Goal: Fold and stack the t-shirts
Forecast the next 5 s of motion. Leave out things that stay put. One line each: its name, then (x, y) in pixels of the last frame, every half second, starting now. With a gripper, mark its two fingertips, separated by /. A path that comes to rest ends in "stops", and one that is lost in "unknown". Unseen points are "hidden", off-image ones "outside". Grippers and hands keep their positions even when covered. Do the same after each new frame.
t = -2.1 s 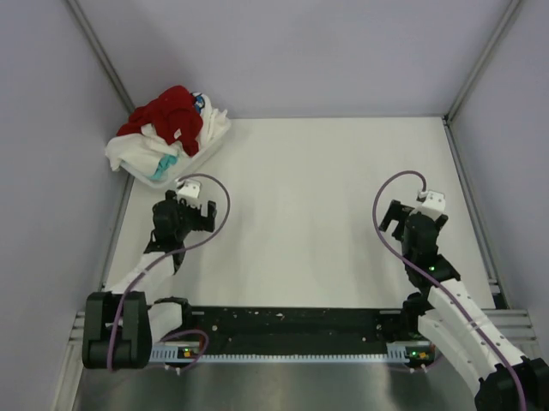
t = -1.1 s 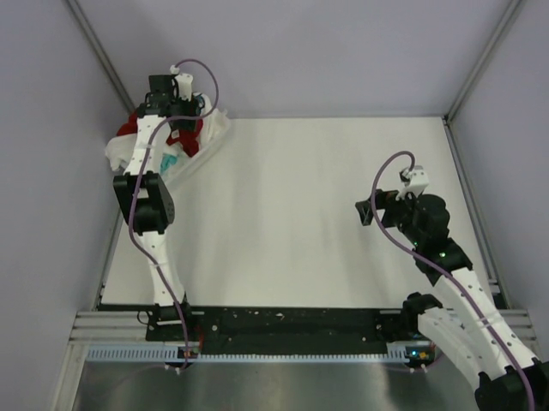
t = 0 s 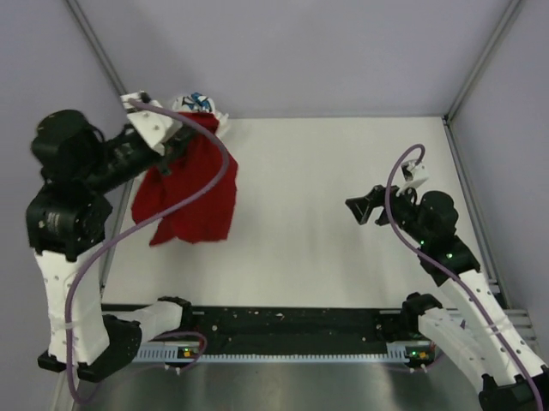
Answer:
red t-shirt: (190, 187) (279, 265) (279, 265) (279, 264) (283, 246) (285, 240) (285, 240) (289, 231) (300, 208) (306, 191) (286, 209)
robot's left gripper: (202, 123)/(202, 123) (301, 182)/(309, 197) (227, 229)/(235, 252) (212, 263)/(218, 283) (227, 201)/(237, 218) (212, 228)/(219, 241) (214, 243)/(219, 254) (216, 250)/(216, 250) (206, 207)/(206, 207) (149, 153)/(149, 153) (174, 129)/(174, 129)
robot's right gripper: (347, 199)/(373, 194) (357, 209)/(385, 212) (332, 274)/(357, 271) (336, 285)/(339, 285) (348, 250)/(349, 250) (348, 249)/(348, 249) (346, 249)/(347, 249) (347, 248)/(348, 248) (357, 198)/(358, 198) (436, 154)/(436, 154) (389, 135)/(390, 135)

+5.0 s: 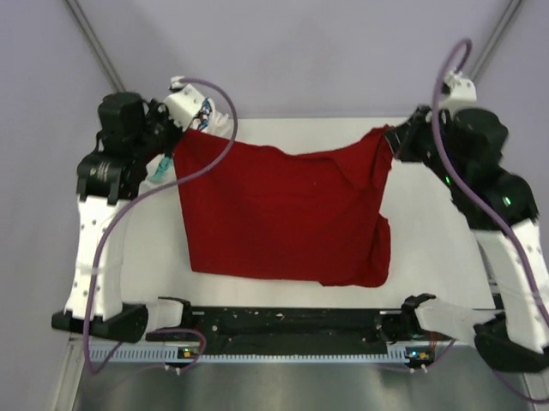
red t-shirt: (285, 210) (296, 103) (310, 142) (307, 188) (307, 188) (310, 188) (318, 190) (321, 191) (321, 190) (320, 189) (316, 188)
robot's left gripper: (175, 124)/(175, 124) (167, 55)/(167, 55) (208, 184)/(208, 184) (209, 218)/(209, 218) (208, 217)/(208, 217) (209, 218)/(209, 218) (216, 227)/(216, 227) (217, 231)/(217, 231) (216, 234)/(216, 234) (213, 233)/(213, 233) (205, 234)/(205, 234)
robot's right gripper: (388, 129)/(389, 129) (410, 49)/(411, 49) (371, 233)/(379, 237) (371, 226)/(386, 232) (351, 214)/(361, 214) (387, 215)/(388, 215) (423, 220)/(435, 230) (390, 231)/(411, 246) (393, 278)/(401, 288) (402, 249)/(402, 250) (417, 225)/(417, 225)

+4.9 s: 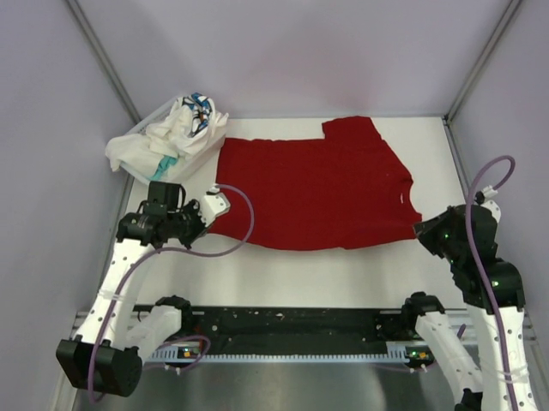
red t-shirt: (317, 188) (316, 188) (315, 182) (316, 180) (316, 180) (316, 180) (316, 182) (316, 205) (316, 210) stops
robot's left gripper: (205, 233)/(205, 233) (210, 226)/(210, 226) (212, 203)/(212, 203) (212, 199)/(212, 199) (207, 184)/(214, 190) (214, 213)/(219, 229) (214, 227)/(214, 227) (210, 258)/(210, 258) (197, 242)/(205, 257) (191, 236)/(203, 249) (188, 233)/(200, 247)
robot's right gripper: (417, 224)/(417, 225) (400, 199)/(400, 200) (394, 178)/(395, 179) (398, 174)/(398, 174) (388, 168)/(403, 176) (400, 207)/(417, 218) (408, 222)/(409, 223) (414, 245)/(419, 252) (380, 216)/(381, 216) (342, 236)/(342, 236) (332, 189)/(333, 189)

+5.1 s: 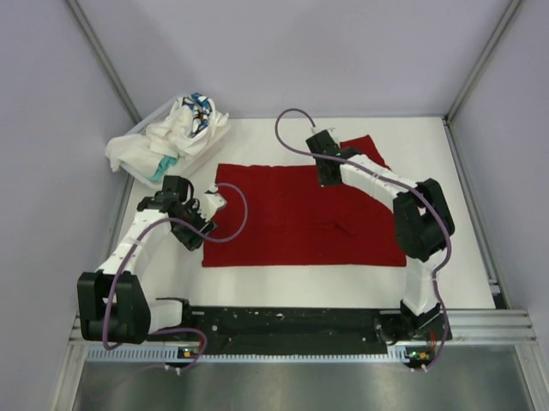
robot's left gripper: (187, 233)/(199, 246) (190, 233)/(201, 246) (189, 232)/(200, 245) (187, 232)/(199, 245) (198, 239)/(207, 252) (199, 241)/(208, 254) (198, 241)/(207, 254) (197, 241)/(206, 254) (197, 241)/(205, 254) (198, 242)/(206, 255) (214, 261)/(219, 277)
robot's right gripper: (331, 181)/(331, 181) (361, 232)/(371, 233) (346, 225)/(356, 230) (345, 206)/(354, 209) (355, 204)/(361, 205) (341, 204)/(352, 204) (342, 206)/(343, 206) (333, 187)/(334, 187) (310, 185)/(322, 181) (357, 188)/(362, 188) (413, 231)/(428, 245)

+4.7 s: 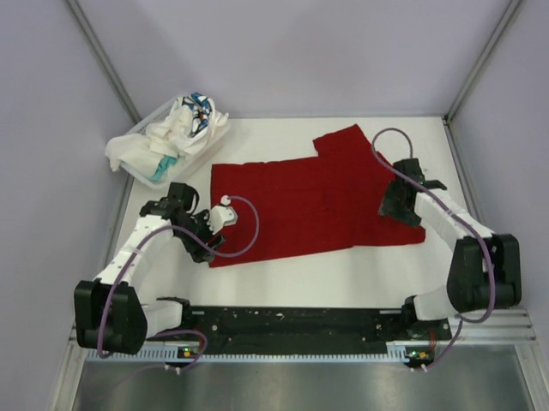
red t-shirt: (315, 202) (315, 202) (315, 202) (314, 202) (322, 216) (326, 231) (327, 235) (327, 235) (327, 236) (327, 239) (327, 250)
robot's left gripper: (205, 245)/(212, 260) (211, 261)/(216, 278) (214, 264)/(214, 264) (214, 264)/(214, 264) (212, 273)/(212, 273) (209, 285)/(209, 285) (207, 231)/(213, 247) (219, 185)/(231, 193) (225, 181)/(236, 188) (230, 197)/(230, 197) (224, 204)/(224, 204)
robot's right gripper: (386, 216)/(406, 223) (416, 240)/(426, 251) (420, 238)/(423, 242) (412, 226)/(421, 240) (429, 250)/(430, 251) (438, 269)/(438, 270) (435, 194)/(447, 221) (377, 149)/(395, 155) (368, 158)/(378, 159) (368, 166)/(368, 166) (400, 188)/(401, 188)

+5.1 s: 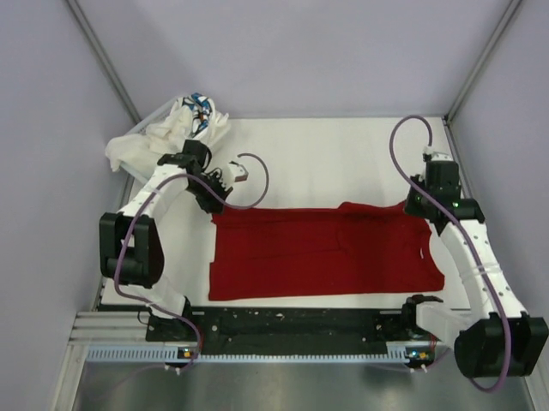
red t-shirt: (327, 253) (327, 259) (327, 260) (327, 260) (327, 260) (324, 263) (312, 273) stops
robot's left gripper: (222, 212)/(222, 212) (220, 234)/(220, 234) (221, 238)/(221, 238) (213, 233)/(216, 249) (220, 237)/(221, 240) (213, 243)/(215, 247) (208, 237)/(211, 243) (203, 237)/(206, 243) (201, 237)/(205, 243) (199, 222)/(206, 233) (207, 241)/(211, 249)
robot's right gripper: (408, 205)/(409, 205) (412, 216)/(413, 216) (403, 251)/(404, 251) (411, 250)/(426, 256) (362, 231)/(362, 231) (342, 265)/(343, 265) (336, 250)/(336, 250) (339, 272)/(339, 272) (325, 305)/(326, 304) (359, 250)/(360, 250) (381, 243)/(382, 244)

